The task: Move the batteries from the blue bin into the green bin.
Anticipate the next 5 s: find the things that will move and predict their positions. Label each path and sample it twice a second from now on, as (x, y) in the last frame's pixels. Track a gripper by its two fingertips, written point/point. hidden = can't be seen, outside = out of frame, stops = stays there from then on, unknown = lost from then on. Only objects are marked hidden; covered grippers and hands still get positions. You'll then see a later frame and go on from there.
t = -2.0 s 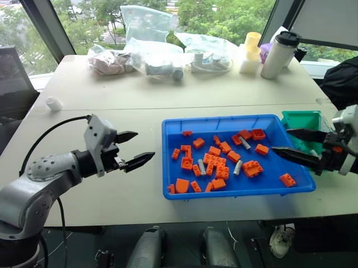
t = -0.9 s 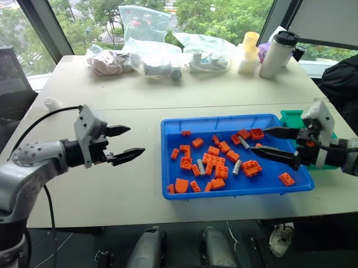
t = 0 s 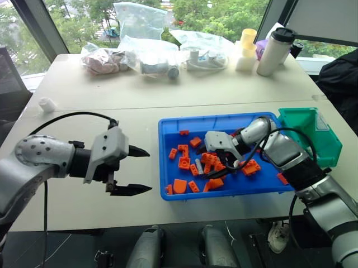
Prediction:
silver battery: (199, 166) (196, 164) (244, 98) (302, 104) (299, 131) hidden (298, 138) (298, 138) (298, 138) hidden hidden
silver battery: (235, 166) (235, 166) (238, 167) (233, 165) (233, 165) (233, 165) (233, 165) (235, 166) (236, 167) (260, 178) (260, 178)
left gripper: (150, 156)/(153, 188) (150, 157)/(154, 189) (170, 127)/(179, 155) (193, 117)/(199, 145) (201, 123)/(205, 152) (183, 133)/(184, 164) (173, 146)/(170, 178) (174, 144)/(173, 176) (176, 143)/(175, 175) (175, 140)/(175, 172) (180, 144)/(178, 176)
right gripper: (196, 152)/(202, 177) (191, 156)/(197, 173) (244, 92)/(235, 103) (295, 100)/(293, 105) (291, 116)/(295, 133) (263, 123)/(247, 143) (239, 149)/(230, 171) (236, 152)/(229, 173) (233, 158)/(229, 174) (229, 154)/(227, 159) (266, 154)/(251, 165)

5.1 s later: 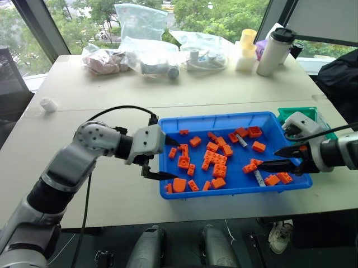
silver battery: (260, 178) (260, 178) (257, 179) (275, 152) (304, 116) (310, 121) hidden hidden hidden hidden hidden
silver battery: (240, 140) (240, 140) (239, 141) (241, 142) (242, 142) (241, 141) (242, 142) (242, 142) (248, 135) (291, 121) hidden
left gripper: (181, 145)/(178, 176) (189, 147)/(190, 179) (189, 146)/(189, 178) (197, 129)/(201, 159) (210, 107)/(218, 135) (216, 106)/(224, 133) (199, 118)/(204, 147) (191, 125)/(195, 154) (193, 123)/(198, 150) (210, 111)/(217, 139) (201, 101)/(212, 126)
right gripper: (273, 154)/(256, 166) (268, 166)/(252, 175) (253, 171)/(248, 176) (270, 145)/(268, 149) (301, 110)/(299, 114) (302, 112)/(298, 115) (265, 127)/(253, 135) (245, 139)/(234, 148) (248, 133)/(243, 138) (290, 121)/(287, 125) (312, 117)/(305, 122)

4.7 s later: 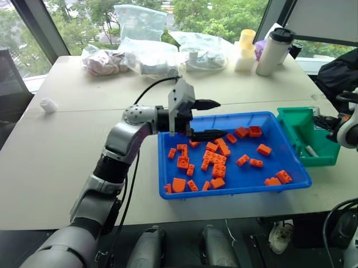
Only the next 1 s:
left gripper: (221, 104)/(228, 132) (188, 99)/(201, 122) (156, 94)/(173, 112)
right gripper: (315, 116)/(312, 119) (309, 117)/(300, 124) (304, 118)/(287, 128)

